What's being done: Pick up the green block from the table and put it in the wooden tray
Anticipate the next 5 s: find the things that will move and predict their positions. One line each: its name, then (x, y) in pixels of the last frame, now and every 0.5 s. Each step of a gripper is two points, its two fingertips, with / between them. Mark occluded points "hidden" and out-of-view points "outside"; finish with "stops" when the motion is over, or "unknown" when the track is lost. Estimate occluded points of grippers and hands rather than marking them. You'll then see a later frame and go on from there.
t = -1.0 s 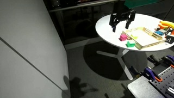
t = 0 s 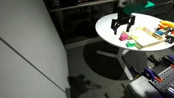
gripper: (128, 32)/(116, 35) (128, 34)/(117, 36) (134, 37)/(124, 40) (139, 37)/(129, 41) (139, 37)/(129, 41) (139, 36)/(128, 39) (136, 36)/(127, 39) (134, 39)/(125, 42) (135, 39)/(125, 43) (136, 40)/(126, 43) (136, 40)/(127, 44)

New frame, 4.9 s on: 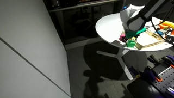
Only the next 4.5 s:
green block: (131, 44) (131, 44) (131, 44) (131, 42) (132, 39) (136, 39) (141, 38) (142, 40) (144, 41) (145, 42)
gripper: (136, 40)/(127, 44) (134, 42)/(129, 44) (132, 42)/(130, 43) (131, 40)/(130, 40) (132, 36)/(131, 37) (138, 36)/(137, 37) (144, 37)/(142, 37) (146, 36)/(144, 36) (150, 36)/(143, 35) (150, 35)/(139, 35)

